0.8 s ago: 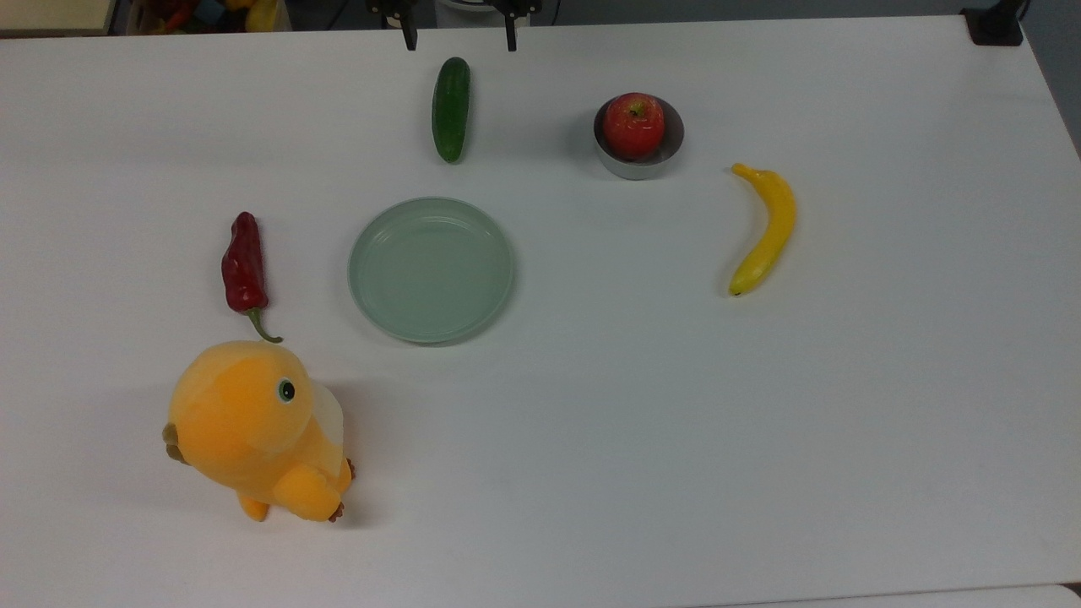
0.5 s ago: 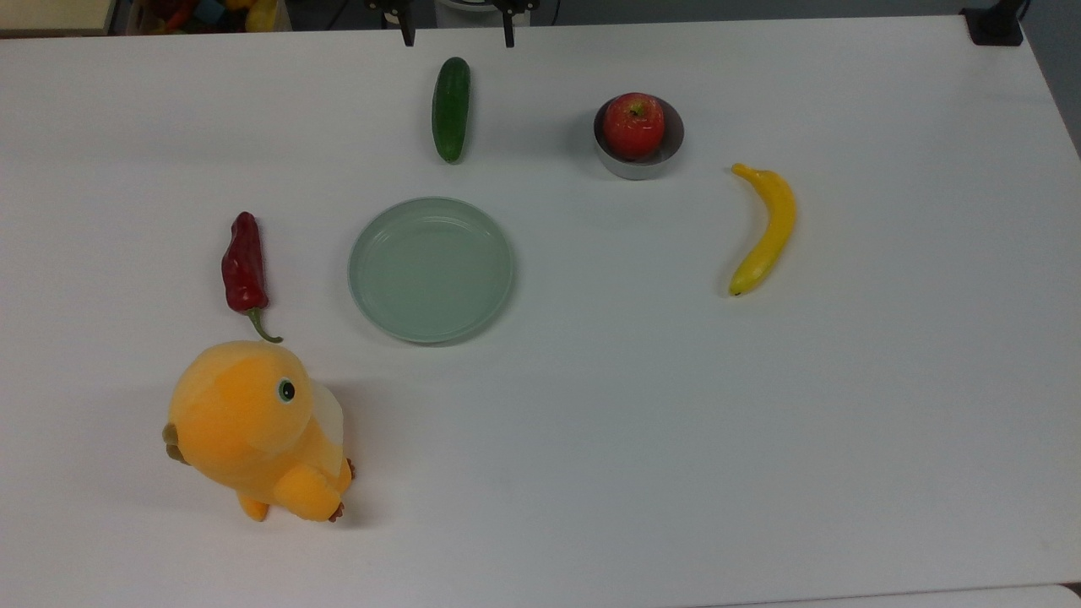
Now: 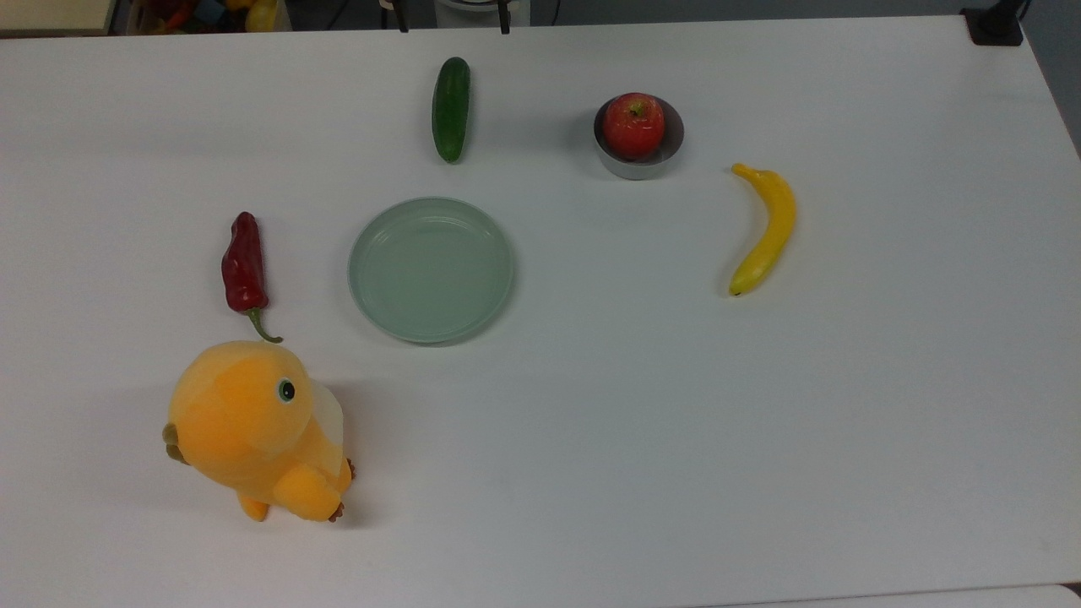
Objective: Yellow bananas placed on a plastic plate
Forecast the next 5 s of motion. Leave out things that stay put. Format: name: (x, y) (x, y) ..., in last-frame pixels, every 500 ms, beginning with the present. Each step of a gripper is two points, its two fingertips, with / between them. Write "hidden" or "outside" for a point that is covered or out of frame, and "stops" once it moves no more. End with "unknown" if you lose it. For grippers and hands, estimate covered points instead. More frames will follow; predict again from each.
yellow banana: (775, 228) (775, 228) (775, 228) (775, 228) (775, 228) (775, 228) (772, 230) (764, 237) (743, 251) (590, 287) (480, 282)
gripper: (410, 27)/(501, 28) (415, 41)/(506, 43) (512, 89)/(600, 95) (664, 153)/(745, 169) (724, 221)/(796, 242) (738, 225)/(808, 243) (741, 237)/(795, 249) (761, 245)/(783, 248) (735, 262)/(758, 266) (577, 302)/(602, 310) (456, 298)/(479, 307)

